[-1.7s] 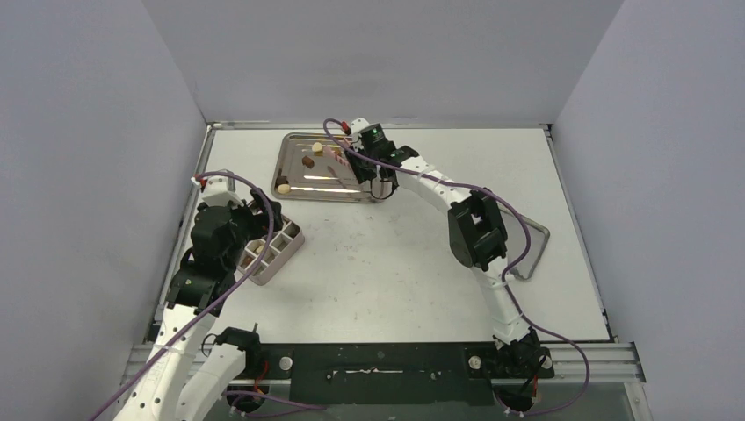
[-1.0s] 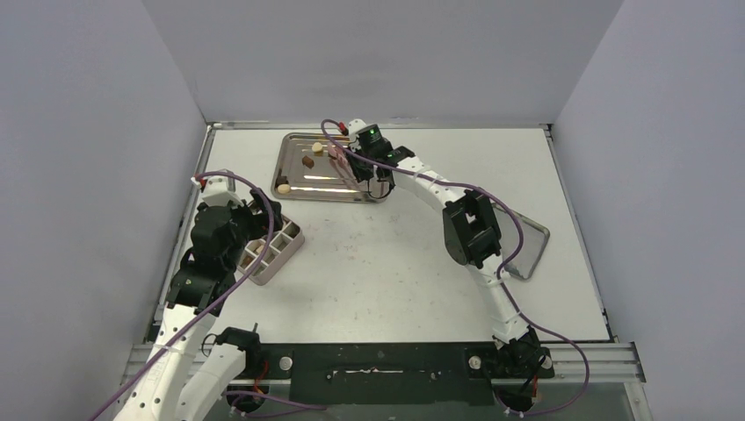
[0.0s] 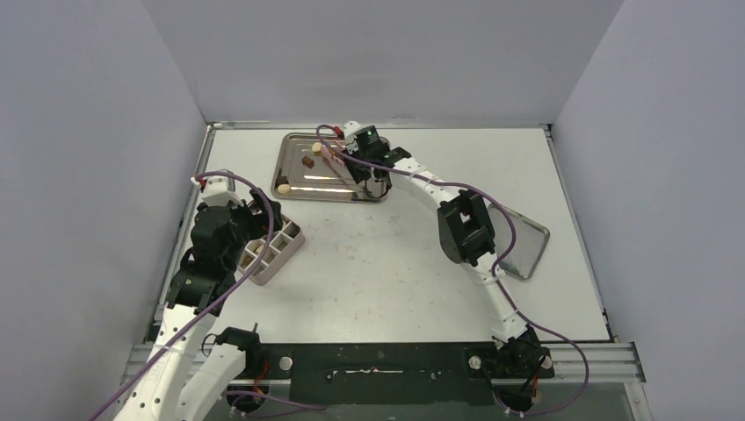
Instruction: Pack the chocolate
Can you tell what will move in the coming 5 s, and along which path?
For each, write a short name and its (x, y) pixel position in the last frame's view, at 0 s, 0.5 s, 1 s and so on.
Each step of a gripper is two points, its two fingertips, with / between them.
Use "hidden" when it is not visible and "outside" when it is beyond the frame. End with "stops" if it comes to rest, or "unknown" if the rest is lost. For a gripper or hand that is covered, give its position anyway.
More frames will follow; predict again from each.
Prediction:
pink-tipped metal tongs: (345, 173) (351, 170) (346, 182) (318, 223) (314, 238) (318, 231) (328, 205) (332, 182) (328, 186) stops
left gripper: (279, 226)/(263, 205) (279, 225)/(262, 204) (274, 224)/(256, 202) (262, 222)/(241, 198) (248, 232)/(230, 205) (242, 236)/(225, 208) (242, 236)/(225, 208) (243, 236)/(225, 208) (245, 237)/(228, 208) (246, 237)/(230, 208) (250, 236)/(235, 208)
right gripper: (353, 185)/(364, 178) (359, 185)/(370, 178) (355, 199)/(365, 191) (331, 240)/(339, 231) (324, 255)/(332, 244) (327, 248)/(336, 237) (337, 224)/(347, 214) (341, 200)/(352, 191) (335, 196)/(347, 188) (333, 197)/(345, 190) (337, 202)/(348, 194)

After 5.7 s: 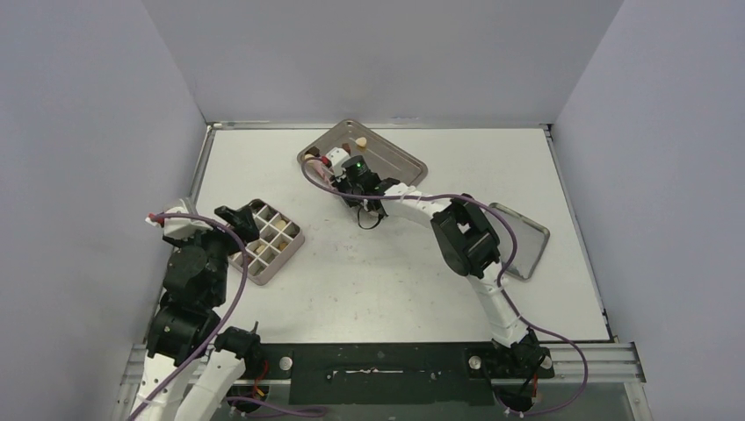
pink-tipped metal tongs: (334, 190) (337, 197) (341, 205) (344, 213) (345, 214) (345, 214) (352, 206) (353, 211) (340, 216) (343, 209) (339, 201)
large metal tray: (362, 167) (363, 172) (364, 177) stops
brown rectangular chocolate: (346, 148) hidden hidden hidden hidden hidden (346, 165) (346, 165) hidden hidden (346, 165)
round white chocolate: (309, 157) (309, 164) (309, 171) (310, 178) (310, 179) (310, 179) (310, 179) (310, 179) hidden (310, 179) (310, 179)
dark chocolate piece: (313, 151) (313, 158) (313, 164) (313, 171) stops
left gripper: (258, 235)/(246, 208) (267, 233)/(253, 208) (275, 230)/(260, 208) (283, 228)/(268, 208) (283, 228)/(268, 208) (285, 230)/(270, 209) (294, 229)/(276, 206) (315, 208)/(289, 183) (322, 183)/(291, 164) (317, 188)/(293, 173) (313, 191)/(297, 183)

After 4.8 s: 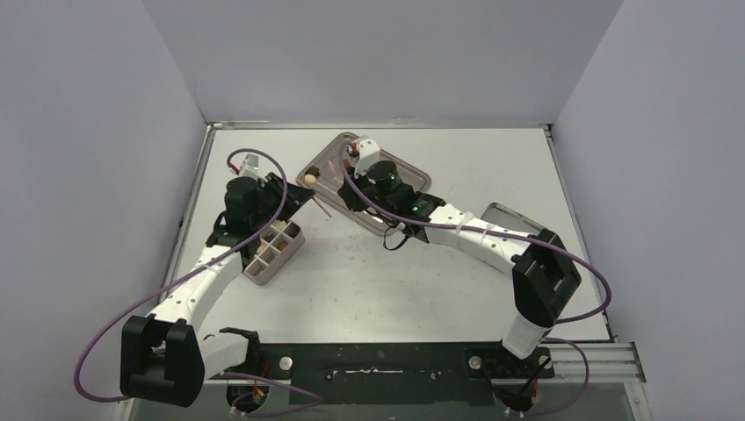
pink-tipped metal tongs: (343, 202) (331, 199) (330, 198) (330, 191) (329, 196) (327, 195) (324, 195) (322, 194) (320, 193) (339, 190) (355, 177)
left gripper: (314, 192)/(297, 184) (310, 188)/(296, 183) (309, 185)/(297, 180) (307, 180)/(298, 170) (305, 183)/(296, 174) (301, 186)/(293, 177) (298, 187)/(290, 179) (296, 187)/(288, 179) (295, 187)/(286, 179) (293, 189)/(295, 180) (293, 200)/(292, 192)
right gripper: (343, 206)/(357, 201) (348, 230)/(345, 206) (375, 218)/(358, 199) (354, 213)/(358, 195) (341, 221)/(339, 207) (335, 215)/(339, 201) (333, 212)/(337, 199) (330, 211)/(335, 200) (328, 212)/(333, 201) (341, 205)/(347, 195) (356, 191)/(364, 181)

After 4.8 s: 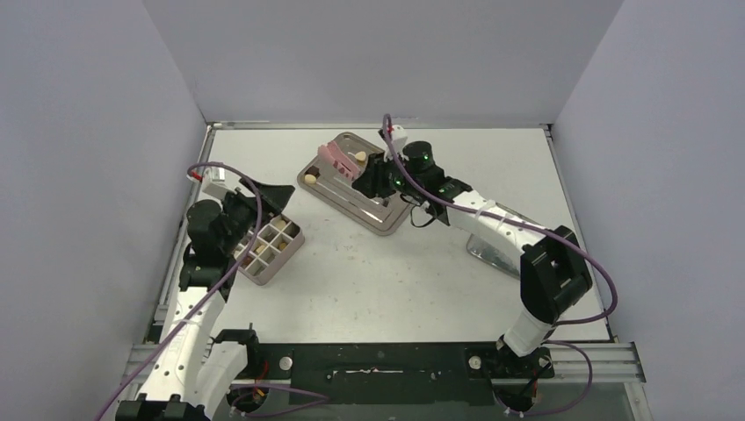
pink-tipped metal tongs: (355, 173) (355, 185) (355, 192) (356, 193) (356, 194) (357, 193) stops
left gripper: (292, 193)/(293, 186) (294, 216)/(289, 204) (294, 230)/(286, 214) (294, 233)/(287, 217) (294, 235)/(287, 219) (294, 235)/(287, 219) (294, 235)/(287, 219) (294, 235)/(287, 219) (294, 235)/(287, 219) (294, 235)/(287, 219) (289, 232)/(279, 213)
right gripper: (354, 188)/(362, 178) (359, 197)/(370, 188) (361, 202)/(373, 194) (361, 206)/(373, 197) (361, 210)/(374, 201) (365, 210)/(378, 202) (367, 204)/(380, 196) (367, 198)/(380, 191) (368, 203)/(380, 196) stops

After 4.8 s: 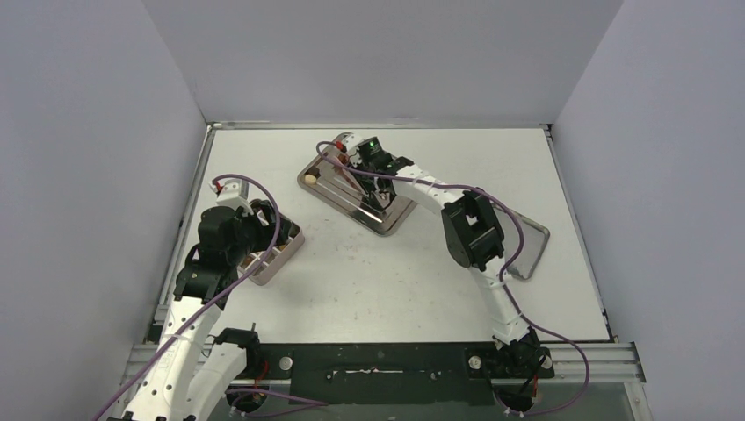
pink-tipped metal tongs: (359, 186) (354, 190) (334, 213) (311, 243) (303, 258) (300, 261) (301, 259) (301, 257) (296, 262) (316, 230) (352, 192)
brown rectangular chocolate: (343, 160) (334, 166) (308, 191) (279, 224) (266, 243) (264, 249) (265, 247) (265, 245) (260, 250) stops
left gripper: (294, 235)/(287, 219) (276, 226)/(261, 200) (250, 219)/(236, 188) (231, 218)/(222, 185) (232, 220)/(223, 188) (234, 221)/(225, 188) (238, 222)/(229, 190) (243, 225)/(235, 195) (244, 227)/(236, 197) (247, 228)/(240, 199) (255, 233)/(248, 205)
right gripper: (368, 206)/(380, 199) (363, 203)/(375, 196) (341, 224)/(351, 215) (318, 256)/(325, 245) (311, 270)/(318, 259) (309, 272)/(315, 262) (309, 270)/(316, 259) (307, 267)/(314, 256) (302, 271)/(307, 259) (322, 244)/(330, 233) (358, 206)/(369, 198)

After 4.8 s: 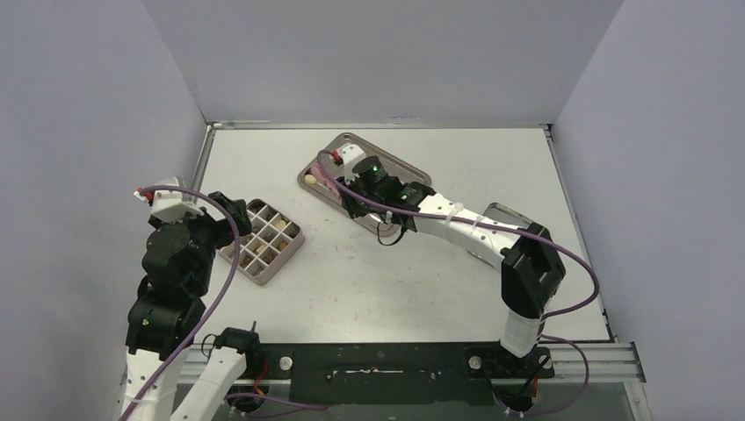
pink-tipped metal tongs: (341, 194) (373, 186) (374, 186) (371, 184) (360, 188) (324, 207) (293, 228) (290, 259) (288, 286) (282, 307) (278, 323)
white chocolate piece: hidden (361, 156) (361, 156) (360, 155) (344, 161) (297, 185) (257, 211) (256, 244) (255, 269) stops
left gripper: (250, 229)/(243, 201) (263, 241)/(256, 213) (264, 241)/(257, 213) (264, 241)/(257, 213) (261, 239)/(254, 210) (250, 233)/(243, 200) (239, 228)/(233, 192) (236, 231)/(230, 195) stops
right gripper: (348, 213)/(359, 204) (377, 192)/(389, 186) (380, 196)/(391, 190) (379, 202)/(391, 197) (368, 208)/(380, 201) (335, 226)/(345, 217) (305, 244)/(314, 234) (295, 270)/(302, 259) (287, 289)/(292, 276) (287, 289)/(287, 270) (287, 292)/(284, 273)

